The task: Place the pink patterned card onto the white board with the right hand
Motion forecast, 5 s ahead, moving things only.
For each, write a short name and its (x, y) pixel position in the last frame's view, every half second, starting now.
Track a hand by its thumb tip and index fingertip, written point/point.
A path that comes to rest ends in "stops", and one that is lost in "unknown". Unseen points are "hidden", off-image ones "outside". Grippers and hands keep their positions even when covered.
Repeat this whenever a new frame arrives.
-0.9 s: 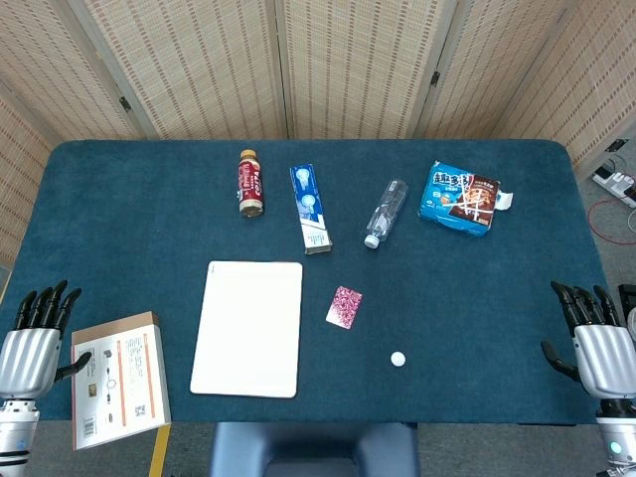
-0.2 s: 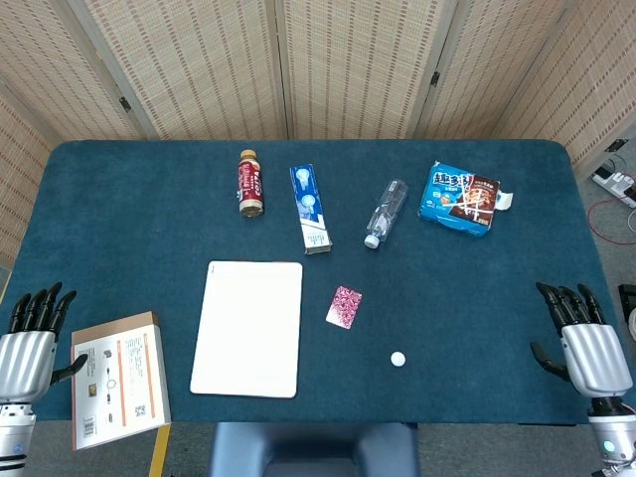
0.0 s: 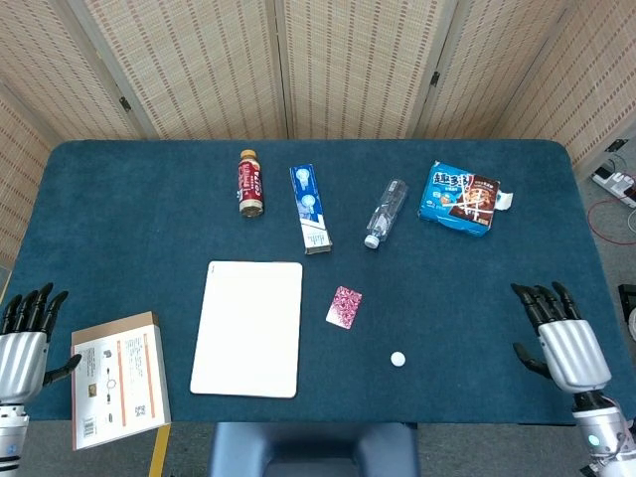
pink patterned card: (344, 307) (344, 307) (344, 307) (344, 307) (344, 307) (344, 307) (344, 307) (345, 307) (319, 323) (288, 334) (277, 333)
left robot hand: (79, 356)/(67, 292) (71, 363)/(56, 299) (63, 368)/(46, 306) (63, 371)/(47, 309) (63, 375)/(47, 312) (63, 377)/(49, 315) stops
right robot hand: (515, 344)/(512, 285) (437, 332)/(410, 290) (356, 309)/(338, 290) (345, 305)/(328, 289) (341, 305)/(325, 292) (340, 304)/(327, 291) (339, 303)/(327, 293) (339, 301)/(329, 291) (313, 316)/(302, 306) (280, 328)/(267, 320) (277, 323)/(260, 307)

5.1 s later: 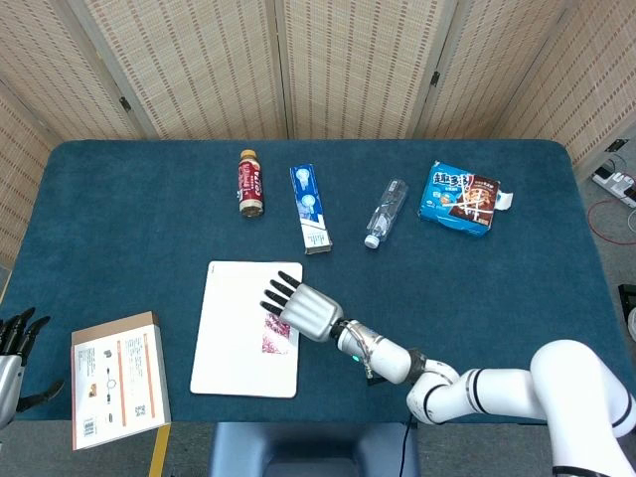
small white round magnet: hidden (397, 359) (397, 359) (397, 359) (397, 359) (397, 359) (396, 358) (341, 343) hidden hidden (277, 333)
left robot hand: (63, 381)/(49, 318) (74, 376)/(62, 313) (82, 375)/(72, 312) (82, 377)/(72, 314) (79, 379)/(70, 315) (78, 379)/(67, 316) (75, 379)/(66, 316) (75, 380)/(64, 316) (69, 384)/(56, 319) (68, 386)/(55, 320) (70, 381)/(56, 316)
right robot hand: (278, 321)/(260, 303) (371, 319)/(352, 302) (410, 350)/(388, 329) (406, 359)/(388, 343) (399, 359)/(383, 346) (395, 357)/(381, 346) (392, 356)/(378, 346) (337, 341)/(323, 329) (280, 330)/(264, 312) (270, 331)/(253, 322) (286, 318)/(268, 299)

